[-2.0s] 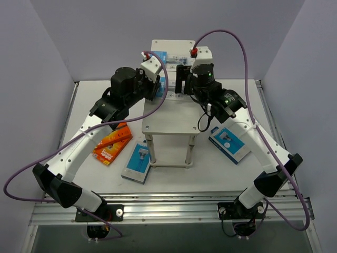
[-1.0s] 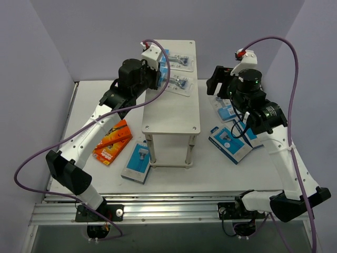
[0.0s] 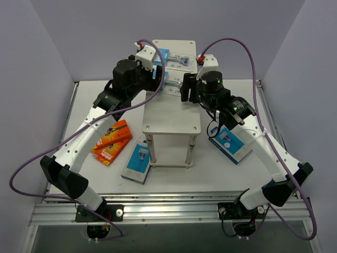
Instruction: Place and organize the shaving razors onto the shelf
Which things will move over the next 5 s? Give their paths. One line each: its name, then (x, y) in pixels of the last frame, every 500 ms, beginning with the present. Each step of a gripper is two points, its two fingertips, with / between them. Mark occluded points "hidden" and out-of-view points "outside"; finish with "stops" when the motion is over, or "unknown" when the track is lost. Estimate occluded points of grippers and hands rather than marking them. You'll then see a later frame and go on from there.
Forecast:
blue razor blister pack: (174, 60) (174, 60) (174, 59) (173, 57) (172, 55) (172, 53) (172, 52) (172, 49) (172, 47) stops
blue razor blister pack: (173, 82) (172, 80) (171, 78) (171, 75) (172, 73) (171, 71) (171, 69) (172, 66) (172, 64) stops
robot's left gripper: (146, 70)/(162, 77) (144, 70)/(161, 77) (147, 66)/(163, 72) (148, 63)/(164, 70) (147, 64)/(163, 71) (145, 63)/(161, 70) (147, 59)/(162, 66) (147, 56)/(162, 62) (148, 53)/(163, 60) stops
robot's right gripper: (181, 89)/(193, 88) (182, 86)/(192, 85) (183, 80)/(193, 80) (185, 75)/(195, 75) (184, 75)/(193, 75) (182, 76)/(191, 76) (183, 72)/(192, 72) (184, 68)/(192, 68) (184, 65)/(193, 66) stops

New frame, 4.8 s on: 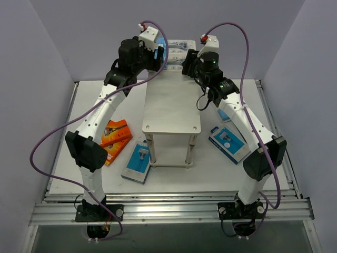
robot's left gripper: (147, 52)/(163, 58) (147, 52)/(163, 58) (145, 52)/(161, 58) (144, 50)/(160, 57) (139, 52)/(155, 59) (116, 73)/(135, 78) (117, 99)/(135, 104) (118, 102)/(136, 107) (117, 103)/(135, 107) (114, 101)/(132, 105) (112, 102)/(130, 106)
robot's right gripper: (184, 64)/(193, 64) (184, 63)/(194, 64) (186, 65)/(196, 66) (187, 66)/(198, 67) (188, 67)/(197, 68) (188, 67)/(196, 68) (186, 67)/(194, 68) (185, 66)/(194, 67) (184, 65)/(198, 67) (185, 66)/(199, 68) (185, 68)/(189, 68)

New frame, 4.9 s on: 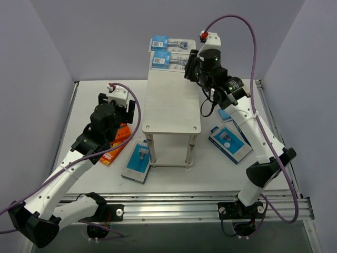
robot's left gripper: (112, 102)/(131, 106) (111, 101)/(129, 105) (110, 101)/(129, 105) (109, 101)/(128, 105) (109, 101)/(128, 105) (110, 101)/(129, 105) (109, 101)/(129, 105) (100, 100)/(120, 103) (94, 101)/(115, 102) (95, 100)/(116, 102) (99, 101)/(120, 103)
robot's right gripper: (186, 67)/(189, 68) (184, 80)/(185, 80) (186, 78)/(188, 78) (187, 71)/(189, 72) (187, 69)/(188, 69) (185, 67)/(187, 68) (186, 68)/(188, 68) (200, 85)/(203, 86) (224, 90)/(229, 93) (220, 93)/(227, 96) (222, 96)/(227, 97)

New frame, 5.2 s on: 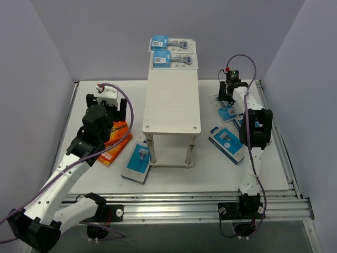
blue razor blister pack: (223, 107) (223, 108) (224, 103) (228, 87) (226, 75) (187, 91) (180, 96) (179, 97) stops
robot's left gripper: (100, 101)/(121, 103) (101, 101)/(122, 104) (99, 100)/(120, 103) (95, 99)/(118, 102) (84, 100)/(109, 102) (88, 112)/(112, 115) (95, 117)/(117, 121) (86, 104)/(111, 107) (113, 84)/(135, 90) (143, 84)/(163, 92) (151, 82)/(170, 90)
robot's right gripper: (221, 99)/(226, 100) (221, 104)/(223, 104) (223, 101)/(224, 101) (232, 66)/(233, 66) (224, 71)/(226, 71) (183, 86)/(184, 86) (172, 85)/(183, 86) (187, 83)/(193, 84) (191, 101)/(197, 101) (188, 104)/(193, 104) (184, 110)/(190, 109)

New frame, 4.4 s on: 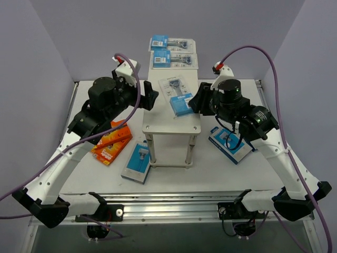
blue razor blister pack: (179, 97) (177, 97) (175, 97) (173, 98) (171, 98) stops
robot's left gripper: (138, 85)/(158, 93) (149, 82)/(169, 90) (155, 83)/(174, 91) (161, 83)/(180, 91) (163, 79)/(182, 88) (166, 82)/(185, 90) (169, 82)/(188, 89) (174, 84)/(192, 90) (169, 66)/(188, 72) (137, 75)/(159, 81) (109, 103)/(131, 107)
robot's right gripper: (189, 103)/(195, 103) (186, 109)/(191, 108) (181, 111)/(186, 110) (177, 112)/(182, 110) (171, 112)/(176, 111) (167, 113)/(173, 111) (166, 115)/(172, 112) (165, 115)/(173, 110) (166, 115)/(175, 110) (174, 115)/(179, 113) (171, 118)/(174, 116)

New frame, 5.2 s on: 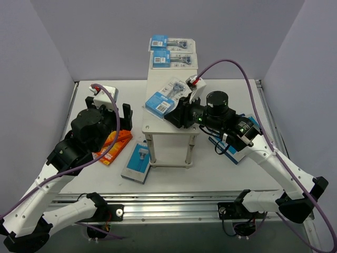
blue razor blister pack: (168, 98) (163, 88) (162, 84) (163, 84) (164, 83) (166, 83) (169, 82) (172, 81) stops
robot's left gripper: (110, 106)/(132, 111) (103, 104)/(126, 108) (100, 95)/(123, 97) (114, 85)/(134, 86) (118, 77)/(138, 78) (122, 76)/(141, 78) (126, 73)/(145, 75) (130, 72)/(149, 73) (132, 70)/(150, 72) (108, 67)/(128, 68) (98, 90)/(119, 90)
robot's right gripper: (165, 117)/(167, 116) (152, 104)/(156, 102) (152, 95)/(158, 94) (180, 82)/(186, 83) (188, 80)/(194, 81) (187, 81)/(193, 81) (183, 83)/(188, 83) (178, 85)/(184, 85) (170, 90)/(176, 89) (169, 89)/(175, 88) (163, 92)/(169, 91)

